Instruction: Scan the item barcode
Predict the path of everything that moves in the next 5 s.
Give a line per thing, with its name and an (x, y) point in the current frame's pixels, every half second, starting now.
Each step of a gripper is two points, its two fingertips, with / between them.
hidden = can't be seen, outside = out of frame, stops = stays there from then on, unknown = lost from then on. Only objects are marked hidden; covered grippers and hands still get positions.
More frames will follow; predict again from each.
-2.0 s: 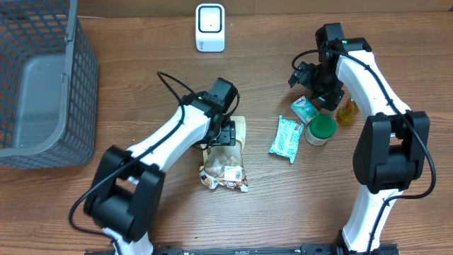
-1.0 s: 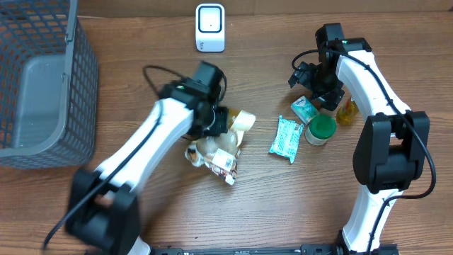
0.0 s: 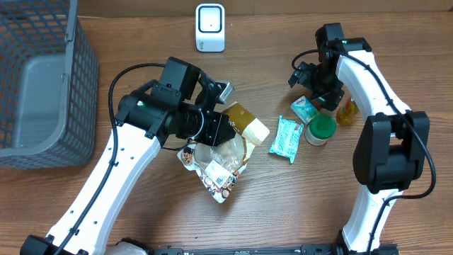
brown and white snack pouch: (224, 150) (224, 150) (225, 148) (226, 138) hidden hidden hidden (220, 3) (222, 11) (223, 17) (221, 26)
robot's left gripper: (232, 134)/(232, 134) (232, 134)/(232, 134) (232, 134)/(232, 134) (234, 119)/(234, 119) (213, 14)/(213, 14) outside outside outside (230, 2)/(230, 2) (234, 12)/(234, 12) (229, 11)/(229, 11)

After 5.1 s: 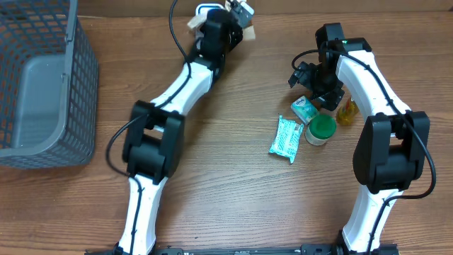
brown and white snack pouch: (221, 28) (224, 75) (229, 117) (242, 131) (253, 141) (256, 144) stops
robot's left gripper: (228, 17)/(228, 17) (217, 63)/(217, 63) (240, 118)/(240, 118) (245, 121)/(245, 121) (251, 133)/(264, 132) (236, 133)/(262, 130) (196, 116)/(231, 113) (161, 133)/(198, 134) (158, 163)/(191, 164) (155, 174)/(191, 174) (163, 165)/(198, 164)

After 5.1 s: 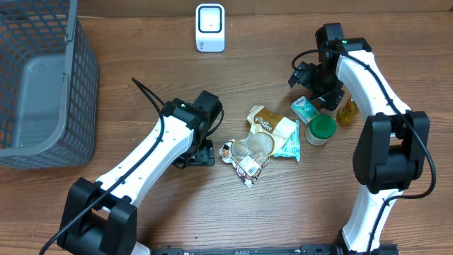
robot's left gripper: (164, 164)/(199, 162) (167, 158)/(203, 156) (174, 145)/(209, 142) (166, 156)/(200, 150) (156, 157)/(190, 149) (141, 162)/(176, 155) (145, 167)/(180, 166) (145, 164)/(179, 167) (144, 162)/(178, 165) (138, 163)/(172, 164) (134, 160)/(169, 161)

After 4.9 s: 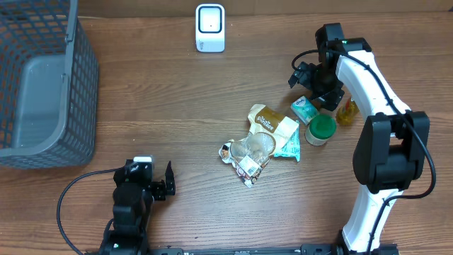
robot's left gripper: (134, 163)/(169, 164) (131, 154)/(167, 155) (125, 149)/(163, 151) stops

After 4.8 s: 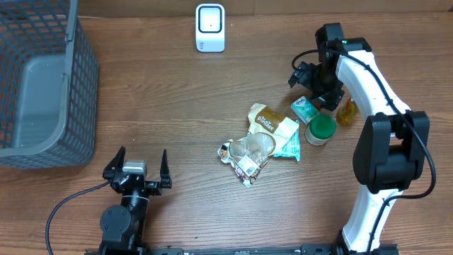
robot's right gripper: (294, 86)/(320, 105) (299, 73)/(326, 93) (323, 45)/(352, 71) (366, 57)/(396, 82) (366, 74)/(397, 98) (366, 113)/(397, 134) (344, 138)/(374, 159) (331, 164)/(360, 184) (323, 159)/(349, 175) (337, 123)/(369, 121) (356, 153)/(395, 133)

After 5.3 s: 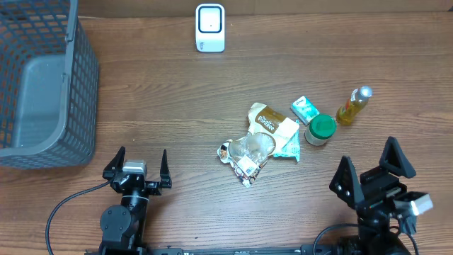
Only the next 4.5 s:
robot's right gripper: (349, 155)/(389, 137) (326, 139)/(360, 133) (318, 144)/(352, 140) stops

